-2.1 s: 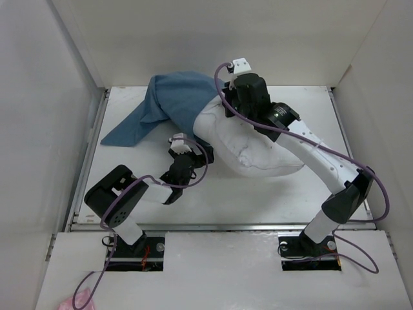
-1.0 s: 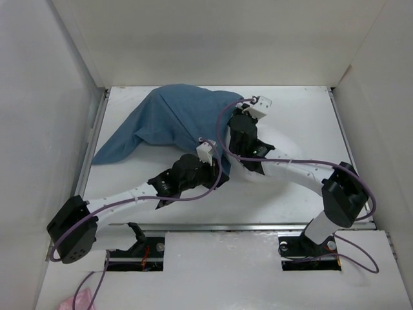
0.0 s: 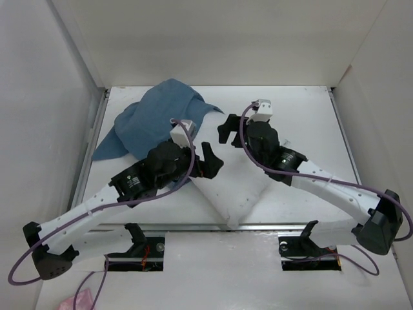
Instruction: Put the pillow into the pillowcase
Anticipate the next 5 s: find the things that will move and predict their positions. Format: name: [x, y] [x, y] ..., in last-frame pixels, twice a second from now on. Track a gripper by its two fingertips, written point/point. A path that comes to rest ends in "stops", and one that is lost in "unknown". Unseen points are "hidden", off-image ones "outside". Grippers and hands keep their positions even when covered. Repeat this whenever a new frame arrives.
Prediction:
white pillow: [217, 162] [217, 162] [217, 162] [215, 160] [218, 158] [222, 156] [224, 154] [229, 156] [234, 158] [236, 156] [237, 150]
blue pillowcase: [157, 127] [157, 128] [157, 128] [156, 128] [163, 119] [177, 113] [190, 112] [195, 113] [201, 115] [204, 115] [203, 111]
robot's left gripper: [199, 156]/[223, 161] [188, 128]/[213, 126] [177, 116]/[193, 115] [191, 112]/[192, 112] [217, 109]/[218, 109] [240, 139]/[241, 140] [244, 170]/[245, 171] [233, 160]/[250, 166] [204, 154]/[229, 155] [177, 187]/[201, 185] [178, 179]/[200, 178]
robot's right gripper: [220, 126]/[242, 127] [228, 134]/[249, 128] [224, 142]/[242, 133] [207, 136]/[214, 130] [217, 128]/[217, 128] [225, 128]/[225, 128] [231, 128]/[231, 128] [239, 122]/[250, 127] [252, 135]/[273, 140] [232, 167]/[254, 158] [224, 163]/[237, 158]

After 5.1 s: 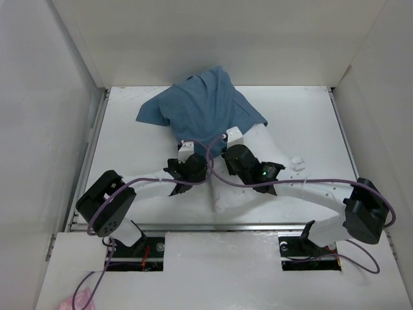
white pillow: [237, 149] [237, 148] [226, 137] [214, 134] [209, 137] [204, 141] [194, 146] [192, 146] [188, 143] [184, 147] [191, 142]
blue pillowcase: [203, 110] [202, 109] [187, 101] [174, 100] [172, 100] [173, 102] [181, 106] [181, 108] [177, 105] [174, 103] [193, 104]
robot's left gripper: [180, 175]/[198, 173] [199, 161]/[200, 161] [216, 157]/[217, 157] [211, 174]/[220, 175] [185, 167]/[210, 164] [190, 156]/[215, 152] [178, 155]/[205, 151] [210, 151]/[233, 152] [203, 151]/[205, 151] [201, 139]/[203, 139] [199, 140]/[201, 140]
robot's right gripper: [228, 159]/[231, 158] [232, 154]/[232, 154] [221, 119]/[221, 119] [213, 122]/[216, 122] [239, 106]/[258, 110] [221, 147]/[237, 145] [216, 158]/[232, 151] [266, 132]/[285, 140] [245, 144]/[262, 143] [214, 139]/[230, 132] [219, 123]/[219, 123]

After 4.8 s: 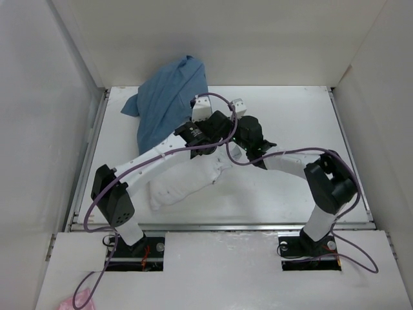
white pillow: [181, 146] [205, 137] [222, 133] [233, 138] [233, 139] [232, 139] [233, 139] [231, 139] [223, 122] [223, 135] [223, 137]
blue pillowcase: [170, 101] [222, 107] [270, 121] [286, 138] [289, 146] [288, 149] [288, 148] [281, 148] [267, 133] [273, 125] [273, 123]
robot's left gripper: [199, 138]/[201, 137] [200, 138]/[202, 138] [221, 129]/[222, 129] [220, 142]/[227, 141] [190, 146]/[216, 141] [185, 142]/[207, 136] [206, 139]/[208, 139] [214, 137]/[216, 138] [221, 125]/[223, 125] [188, 164]/[212, 160] [176, 167]/[200, 163]
robot's right gripper: [208, 130]/[223, 125] [225, 133]/[225, 133] [227, 176]/[227, 176] [221, 176]/[234, 164] [240, 134]/[262, 132] [226, 134]/[240, 132] [233, 134]/[233, 134] [209, 126]/[209, 126] [194, 107]/[194, 107] [193, 139]/[202, 135] [219, 142]/[239, 136]

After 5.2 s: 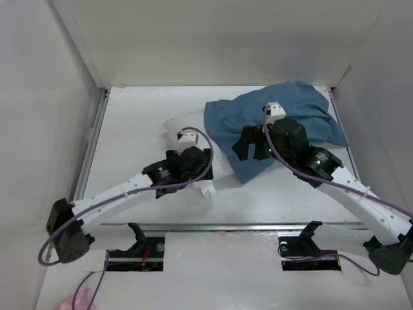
white pillow: [223, 137] [223, 137] [225, 131] [230, 124] [231, 120] [229, 120] [232, 130] [244, 153] [239, 161] [234, 162] [232, 151]
blue pillowcase: [273, 123] [273, 123] [275, 120] [282, 117] [286, 116] [287, 118] [290, 140] [294, 178] [292, 179] [290, 179] [282, 159]
robot's left gripper: [184, 169]/[209, 169] [197, 170]/[219, 180] [201, 161]/[214, 168] [219, 142]/[221, 143] [230, 129]/[231, 130] [229, 128]/[230, 129] [219, 120]/[220, 121] [215, 137]/[217, 137] [196, 155]/[221, 160] [169, 146]/[194, 140] [192, 152]/[193, 152]
robot's right gripper: [233, 146]/[253, 143] [249, 163]/[270, 164] [252, 167]/[272, 168] [248, 178]/[268, 178] [243, 152]/[263, 155] [256, 150]/[256, 150] [213, 155]/[213, 155] [209, 174]/[216, 158] [246, 148]/[267, 145] [245, 159]/[268, 161] [220, 145]/[241, 139]

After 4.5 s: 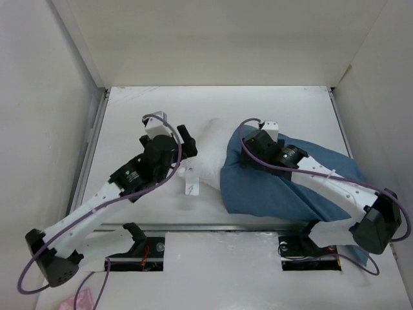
white pillow: [234, 162] [232, 151] [234, 147] [232, 149] [232, 148] [235, 131] [233, 118] [231, 118] [228, 123] [222, 124] [219, 125]
blue pillowcase: [290, 180] [283, 159] [284, 144] [287, 142] [286, 141] [292, 138] [284, 154] [284, 154] [284, 152] [279, 146] [279, 147]
robot's left gripper: [169, 146]/[194, 140] [192, 152]/[193, 152] [200, 159]/[201, 159] [185, 162]/[202, 162] [149, 180]/[168, 165] [161, 172]/[181, 159] [193, 154]/[212, 146] [206, 160]/[223, 154] [219, 144]/[220, 144] [215, 148]/[216, 147] [214, 148]/[215, 148]
robot's right gripper: [245, 159]/[268, 160] [220, 145]/[241, 139] [207, 132]/[227, 124] [201, 152]/[219, 137] [198, 154]/[208, 146] [232, 108]/[232, 107] [240, 90]/[240, 89] [235, 88]/[236, 88] [227, 103]/[237, 99] [255, 96]/[285, 89] [234, 109]/[262, 103]

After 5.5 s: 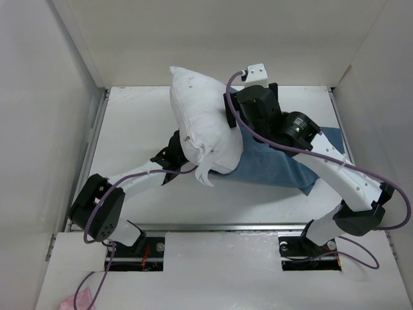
white pillow: [217, 127] [218, 123] [226, 83] [249, 47] [250, 48] [220, 59] [237, 57] [229, 42] [261, 37] [231, 76] [214, 122]
blue pillowcase: [279, 147] [273, 146] [235, 120] [232, 117] [231, 117] [217, 110] [256, 115] [223, 110] [253, 91] [254, 113] [268, 126]
robot's left gripper: [213, 149]/[214, 149] [208, 148]/[209, 147] [188, 75]/[190, 75] [207, 53]/[208, 53] [186, 46]/[188, 46] [169, 19]/[170, 19] [209, 50]/[210, 51] [166, 23]/[167, 23] [190, 16]/[191, 16] [178, 62]/[179, 61] [161, 154]/[184, 145]
robot's right gripper: [233, 110]/[261, 104] [249, 111]/[253, 110] [290, 71]/[290, 71] [290, 48]/[290, 48] [305, 24]/[305, 24] [282, 32]/[282, 32] outside [296, 8]/[296, 8] outside [286, 24]/[286, 24] [215, 106]/[215, 106]

